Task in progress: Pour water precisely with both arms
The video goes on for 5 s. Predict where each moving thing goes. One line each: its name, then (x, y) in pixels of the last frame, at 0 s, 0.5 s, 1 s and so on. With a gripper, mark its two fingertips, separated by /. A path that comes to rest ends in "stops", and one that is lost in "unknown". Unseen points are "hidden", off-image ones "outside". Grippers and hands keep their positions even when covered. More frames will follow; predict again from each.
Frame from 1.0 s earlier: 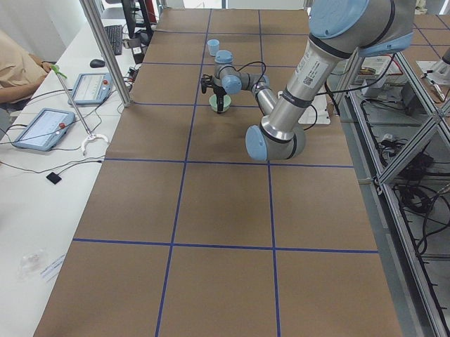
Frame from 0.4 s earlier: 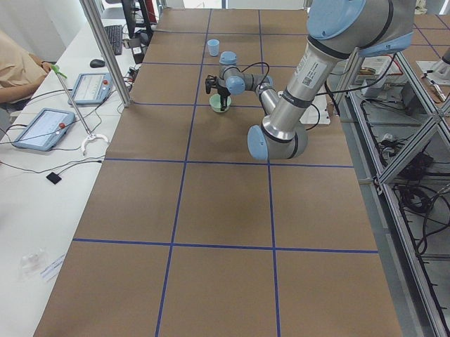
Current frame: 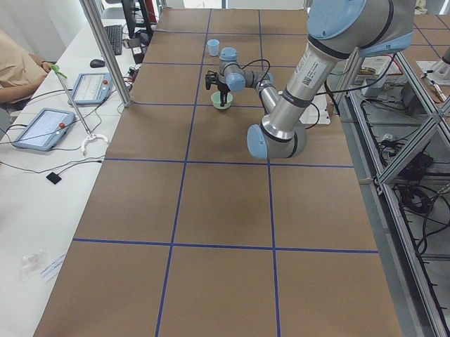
light green bowl: (221, 100) (216, 101) (211, 124) (209, 148) (210, 165) (208, 172) (206, 180) hidden hidden hidden hidden
robot's left gripper: (222, 107)/(222, 107) (215, 107)/(215, 107) (206, 130)/(206, 129) (201, 157)/(201, 157) (203, 175)/(203, 174) (201, 183)/(201, 183) (195, 189)/(200, 183) (178, 196)/(189, 179) (164, 216)/(177, 195) (166, 234)/(178, 211) (175, 246)/(185, 222)

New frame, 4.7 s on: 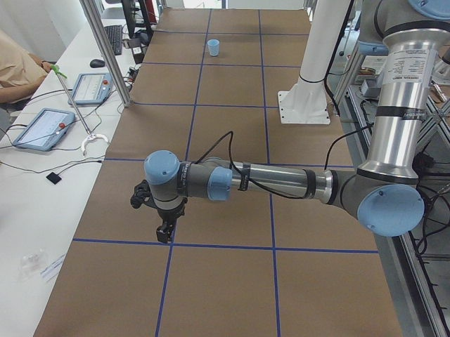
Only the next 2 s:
robot's left gripper: (169, 239)/(181, 216) (176, 247)/(186, 223) (178, 251)/(189, 226) (184, 255)/(194, 230) (187, 258)/(197, 233)

